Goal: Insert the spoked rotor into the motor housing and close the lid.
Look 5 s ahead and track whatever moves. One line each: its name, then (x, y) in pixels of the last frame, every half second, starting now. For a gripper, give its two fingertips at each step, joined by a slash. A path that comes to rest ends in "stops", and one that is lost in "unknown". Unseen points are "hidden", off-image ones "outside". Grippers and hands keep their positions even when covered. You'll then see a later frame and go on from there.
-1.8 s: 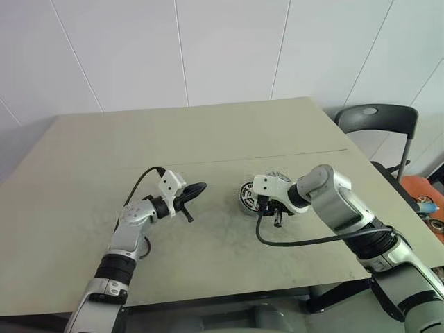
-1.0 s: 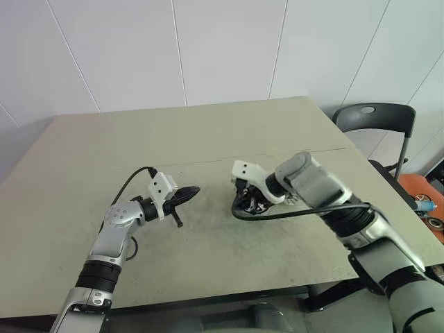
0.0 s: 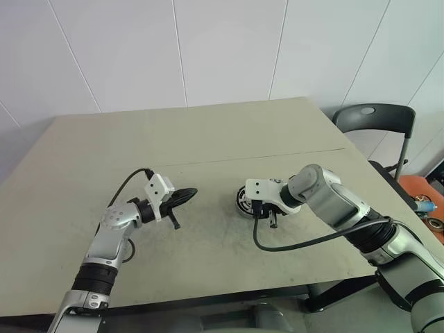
spoked rotor: (253, 198) (246, 204) (240, 209) (239, 211) (239, 211) (239, 211) (237, 211) (235, 210) (230, 209) (234, 208) (236, 207)
round motor housing: (253, 202) (246, 207) (240, 212) (239, 214) (239, 214) (239, 214) (237, 214) (235, 213) (231, 212) (234, 211) (236, 211)
grey round lid: (276, 188) hidden hidden hidden hidden (268, 199) (265, 199) (263, 196) (257, 189) (248, 182) (244, 182)
left gripper: (198, 190)/(196, 192) (203, 202)/(202, 204) (208, 214)/(207, 216) (209, 214)/(208, 216) (213, 215)/(211, 217) (216, 217)/(215, 219) (222, 212)/(221, 214) (218, 219)/(216, 221) (225, 218)/(224, 221) (226, 217)/(225, 219) (224, 215)/(223, 217)
right gripper: (252, 202)/(255, 196) (246, 209)/(250, 202) (241, 215)/(245, 208) (245, 218)/(247, 210) (257, 218)/(256, 208) (270, 218)/(264, 205) (272, 219)/(265, 202) (275, 207)/(271, 187) (268, 196)/(267, 193) (259, 186)/(260, 183) (256, 188)/(256, 184)

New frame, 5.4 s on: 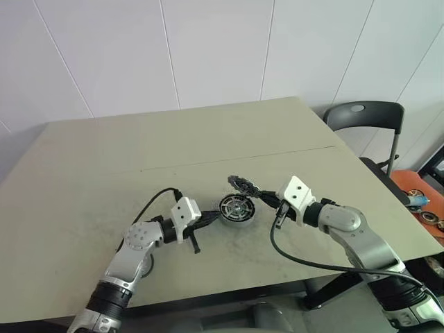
grey round lid: (243, 186) (239, 197) (235, 206) (236, 206) (235, 207) (237, 208) (240, 209) stops
left gripper: (221, 212)/(220, 215) (213, 203)/(211, 205) (210, 202)/(208, 204) (206, 207)/(205, 209) (203, 208)/(202, 210) (206, 207)/(205, 210) (209, 207)/(208, 209) (209, 207)/(208, 209) (211, 207)/(209, 209) stops
right gripper: (255, 194)/(255, 191) (251, 198)/(256, 188) (238, 200)/(248, 184) (219, 203)/(234, 184) (220, 212)/(231, 192) (223, 213)/(233, 193) (227, 214)/(234, 195) (229, 215)/(236, 196) (231, 215)/(238, 197) (231, 212)/(240, 195) (229, 211)/(238, 194)

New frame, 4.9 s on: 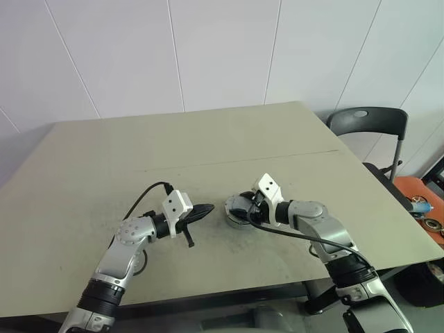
right gripper: (230, 211)/(239, 194) (226, 211)/(236, 195) (225, 214)/(234, 197) (226, 214)/(235, 196) (228, 215)/(236, 196) (229, 216)/(236, 196) (232, 217)/(238, 197) (235, 215)/(242, 197) stops

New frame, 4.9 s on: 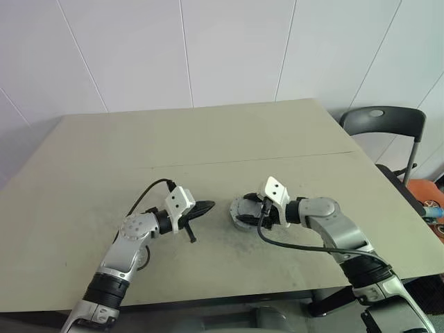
left gripper: (215, 203)/(214, 205) (216, 207)/(215, 209) (217, 206)/(216, 208) (218, 204)/(216, 207) (219, 204)/(218, 206) (223, 203)/(222, 205) (220, 203)/(219, 205) (225, 205)/(224, 207) (221, 206)/(219, 208) (225, 205)/(223, 207) (224, 203)/(223, 206)
right gripper: (236, 216)/(243, 197) (240, 221)/(246, 200) (240, 217)/(247, 198) (239, 214)/(247, 196) (241, 214)/(249, 196) (244, 216)/(252, 198) (244, 215)/(252, 197) (242, 211)/(251, 194) (241, 210)/(250, 193) (239, 212)/(248, 195) (236, 211)/(246, 193)

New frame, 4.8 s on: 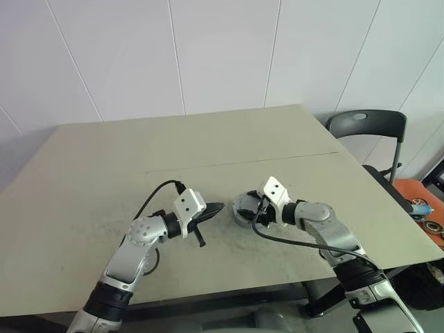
left gripper: (224, 204)/(223, 206) (224, 203)/(223, 205) (222, 204)/(221, 206) (221, 205)/(220, 207) (221, 206)/(220, 208) (223, 206)/(221, 208) (224, 205)/(222, 207) (232, 206)/(231, 208) (246, 206)/(245, 208) (259, 203)/(258, 205) (255, 194)/(254, 196)

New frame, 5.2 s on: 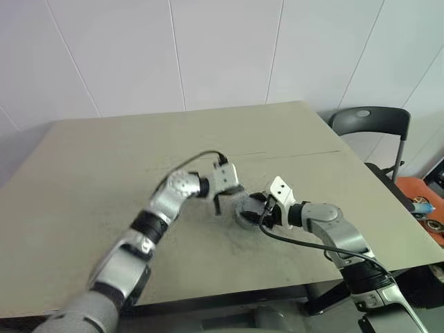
round motor housing: (253, 212) (253, 212) (253, 212) (253, 212) (253, 213) (255, 214) (255, 214) (251, 216) (247, 217) (241, 217) (236, 213)
grey round lid: (253, 208) (253, 208) (253, 208) (253, 209) (254, 209) (255, 210) (255, 210) (252, 212) (248, 215) (242, 214) (237, 209)
left gripper: (244, 188)/(243, 190) (254, 196)/(253, 198) (245, 197)/(243, 199) (245, 200)/(244, 202) (245, 200)/(243, 203) (244, 206)/(243, 208) (244, 206)/(243, 208) (243, 205)/(242, 207) (242, 204)/(241, 206) (237, 187)/(236, 189) (229, 160)/(227, 162)
right gripper: (240, 213)/(248, 196) (239, 212)/(248, 195) (239, 212)/(248, 195) (240, 213)/(249, 196) (239, 215)/(252, 194) (251, 200)/(266, 185) (266, 207)/(267, 205) (259, 213)/(261, 211) (253, 220)/(254, 218) (246, 223)/(247, 221) (241, 219)/(243, 217)

